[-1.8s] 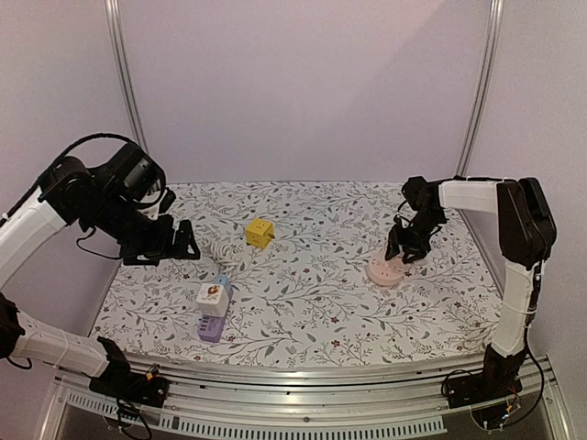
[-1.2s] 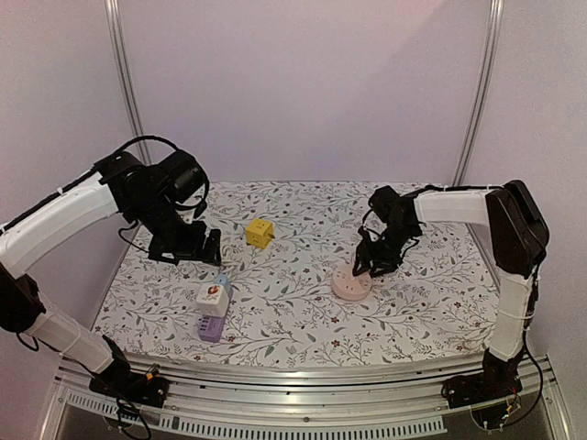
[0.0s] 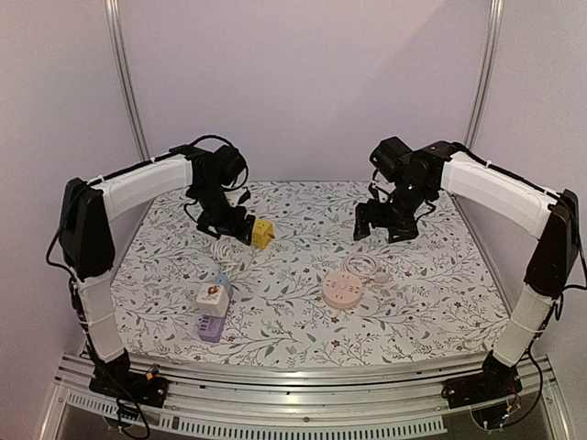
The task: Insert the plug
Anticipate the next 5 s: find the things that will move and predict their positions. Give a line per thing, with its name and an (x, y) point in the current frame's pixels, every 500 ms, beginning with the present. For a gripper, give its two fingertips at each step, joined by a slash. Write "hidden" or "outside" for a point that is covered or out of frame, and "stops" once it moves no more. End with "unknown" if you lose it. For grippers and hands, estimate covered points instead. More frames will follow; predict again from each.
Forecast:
yellow cube plug adapter: (260, 233) (260, 233) (262, 233) (266, 223) (274, 200) (288, 206) (295, 212) (302, 218) (312, 221) (315, 227) (312, 229)
robot's left gripper: (220, 237)/(249, 243) (237, 231)/(262, 236) (246, 231)/(263, 234) (252, 226)/(268, 227) (258, 207)/(272, 203) (273, 215)/(290, 209) (280, 224)/(299, 219) (286, 227)/(304, 218) (296, 231)/(314, 221) (299, 233)/(317, 223) (299, 237)/(317, 227)
robot's right gripper: (355, 238)/(388, 241) (358, 233)/(392, 235) (361, 235)/(396, 237) (356, 223)/(393, 227) (329, 197)/(362, 214) (331, 172)/(356, 200) (328, 192)/(354, 222) (314, 191)/(339, 222) (310, 196)/(333, 225) (312, 207)/(329, 227) (311, 212)/(328, 230)

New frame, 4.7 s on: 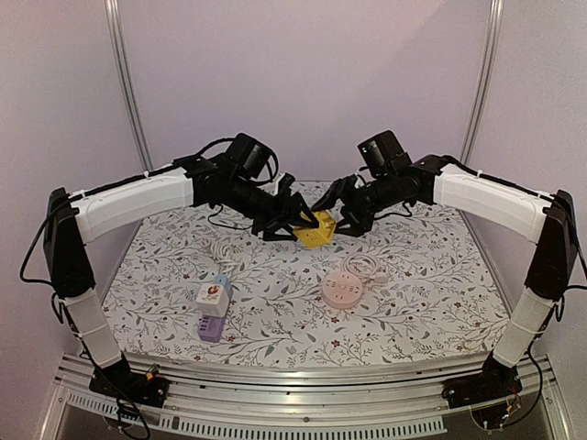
yellow cube plug adapter: (315, 229) (310, 230) (306, 228) (295, 197) (282, 164) (282, 161) (283, 160) (287, 165) (296, 181) (295, 207) (285, 243)
robot's left gripper: (299, 236)/(318, 226) (293, 241)/(320, 227) (260, 222)/(287, 206) (240, 192)/(250, 169) (260, 171)/(253, 147) (276, 172)/(268, 149) (281, 169)/(274, 150) (287, 173)/(280, 155) (292, 190)/(288, 171) (288, 214)/(294, 199) (274, 248)/(291, 241)
robot's right gripper: (312, 211)/(329, 230) (307, 213)/(324, 230) (304, 209)/(322, 225) (297, 178)/(309, 195) (291, 144)/(295, 165) (290, 142)/(293, 164) (290, 140)/(292, 161) (290, 145)/(298, 171) (319, 162)/(341, 184) (372, 208)/(404, 226) (356, 259)/(386, 266)

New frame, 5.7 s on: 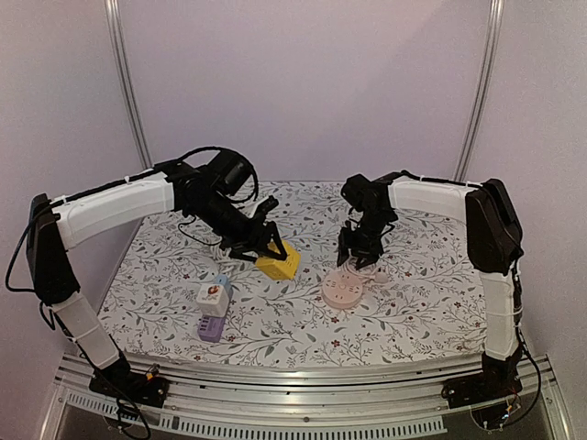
yellow cube plug adapter: (278, 260) (275, 266) (273, 268) (276, 275) (287, 282) (311, 288) (325, 290) (328, 292) (332, 299) (335, 305) (336, 305)
round pink power strip: (342, 290) (342, 290) (337, 306) (341, 313) (346, 319) stops
robot's left gripper: (266, 261)/(285, 258) (264, 266)/(283, 265) (262, 267)/(281, 266) (265, 275)/(285, 276) (269, 280)/(290, 281) (299, 286)/(321, 289) (314, 282)/(337, 288) (317, 285)/(339, 293) (321, 291)/(342, 300) (324, 297)/(346, 306) (326, 296)/(348, 305)
robot's right gripper: (339, 264)/(357, 267) (338, 266)/(354, 268) (324, 283)/(339, 285) (341, 289)/(356, 290) (359, 299)/(375, 300) (368, 304)/(383, 307) (360, 270)/(388, 273) (398, 271)/(437, 274) (405, 278)/(444, 280) (405, 279)/(445, 281) (407, 284)/(447, 284)

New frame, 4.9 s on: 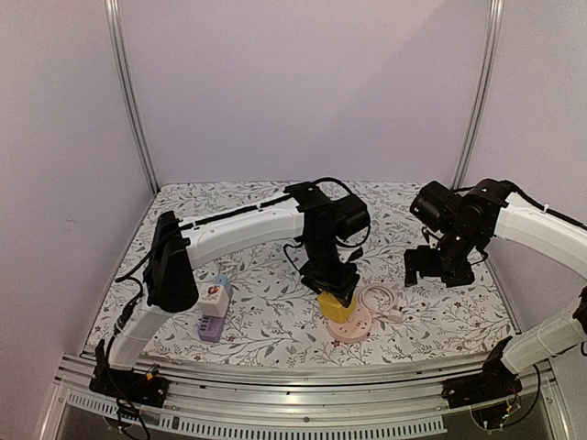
yellow cube plug adapter: (337, 305) (335, 304) (335, 301) (326, 296) (308, 290) (300, 289) (301, 290) (292, 291) (273, 294) (257, 296) (257, 296)
round pink power strip: (349, 322) (348, 322) (348, 318) (338, 312) (319, 306) (310, 304) (310, 304) (302, 305) (285, 307) (270, 309) (270, 309)
robot's left gripper: (326, 296)/(348, 305) (324, 295)/(346, 305) (325, 292)/(346, 302) (320, 283)/(340, 296) (290, 277)/(309, 291) (288, 276)/(306, 289) (290, 278)/(307, 291) (286, 280)/(305, 292) (246, 289)/(267, 299) stops
robot's right gripper: (407, 283)/(447, 284) (407, 284)/(447, 284) (407, 285)/(447, 284) (406, 287)/(446, 286) (402, 290)/(442, 287) (391, 283)/(431, 280) (383, 281)/(422, 278) (370, 275)/(409, 272) (352, 263)/(390, 260) (363, 272)/(400, 268) (371, 271)/(408, 266)

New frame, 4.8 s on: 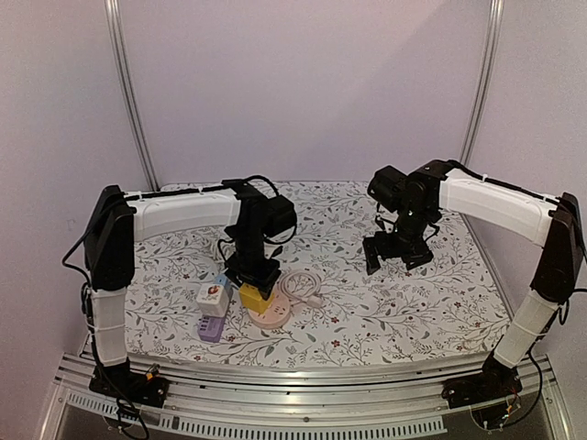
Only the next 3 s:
robot's left gripper: (242, 290)/(264, 300) (233, 293)/(262, 307) (235, 269)/(269, 286) (235, 243)/(272, 259) (210, 193)/(251, 203) (158, 195)/(199, 197) (130, 199)/(171, 195)
robot's right gripper: (370, 272)/(408, 267) (368, 268)/(406, 264) (355, 246)/(392, 245) (348, 221)/(383, 224) (382, 160)/(416, 167) (409, 185)/(443, 193) (433, 194)/(467, 204)

